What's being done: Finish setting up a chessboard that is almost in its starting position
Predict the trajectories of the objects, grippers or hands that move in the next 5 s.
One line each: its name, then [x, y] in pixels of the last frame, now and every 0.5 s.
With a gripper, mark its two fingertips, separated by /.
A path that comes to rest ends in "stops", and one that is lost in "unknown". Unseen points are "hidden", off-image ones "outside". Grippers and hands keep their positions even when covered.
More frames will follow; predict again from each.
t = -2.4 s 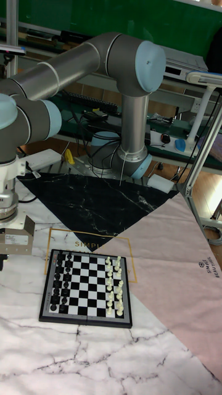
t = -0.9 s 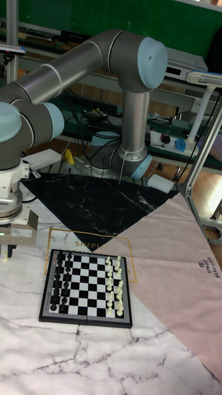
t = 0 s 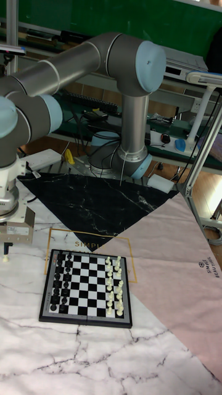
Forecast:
robot gripper: [0, 253]/[6, 254] [0, 256]/[4, 257] [0, 257]/[4, 258] [0, 255]/[8, 256] [0, 254]/[11, 255] [0, 254]/[13, 255] [1, 255]/[13, 256] [1, 257]/[12, 257] [0, 258]/[12, 258] stops

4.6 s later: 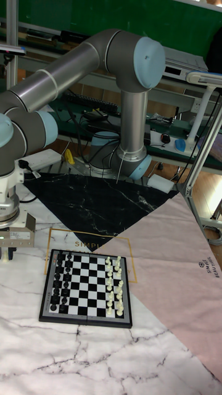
white chess queen: [6, 257] [6, 257] [6, 257] [5, 257] [4, 257] [11, 256] [23, 255] [31, 254] [38, 257] [44, 259] [49, 261]
robot gripper: [0, 259]/[10, 260] [0, 258]/[10, 259] [0, 258]/[10, 258] [0, 258]/[9, 258] [0, 258]/[7, 258] [7, 257]/[14, 258] [19, 256]/[26, 257] [27, 256]/[35, 257] [34, 258]/[42, 259] [40, 260]/[49, 260] [45, 261]/[54, 262]

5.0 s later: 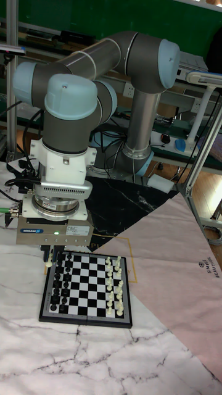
white chess queen: [49, 261] [72, 267] [91, 269] [105, 270] [118, 271] [127, 271] [126, 273] [127, 275] [128, 274] [129, 274] [130, 274]
robot gripper: [45, 261]/[54, 262] [68, 267]/[76, 268] [88, 270]/[96, 271] [101, 271]/[109, 272] [115, 272]/[122, 273] [123, 273]/[130, 274] [123, 275]/[130, 276] [123, 276]/[130, 278] [124, 276]/[132, 277] [126, 275]/[133, 276] [126, 275]/[133, 276]

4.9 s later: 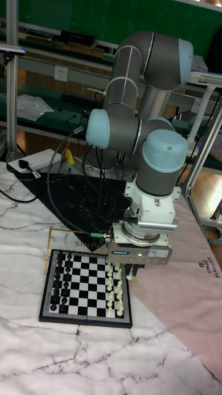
white chess queen: [130, 274] [127, 273] [123, 272] [123, 273] [122, 274] [122, 275] [120, 277] stops
robot gripper: [127, 275]/[134, 276] [124, 274]/[130, 275] [120, 273]/[127, 274] [120, 274]/[126, 275] [119, 275]/[126, 276] [119, 276]/[125, 277] [117, 278]/[123, 279] stops

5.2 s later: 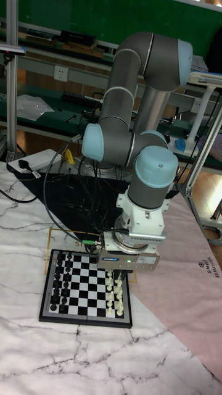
robot gripper: [116, 279]/[122, 280] [116, 280]/[122, 280] [116, 280]/[122, 280] [115, 280]/[123, 281] [114, 280]/[124, 281] [114, 280]/[124, 281] [114, 281]/[124, 282] [114, 280]/[124, 281] [114, 278]/[125, 279] [115, 275]/[126, 277] [118, 274]/[127, 275]

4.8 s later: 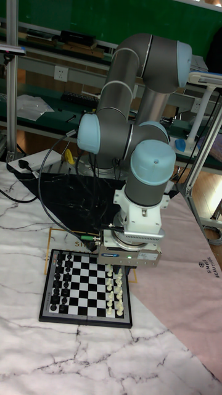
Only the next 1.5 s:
robot gripper: [116, 274]/[126, 275] [121, 273]/[127, 275] [123, 275]/[128, 276] [125, 277]/[130, 278]

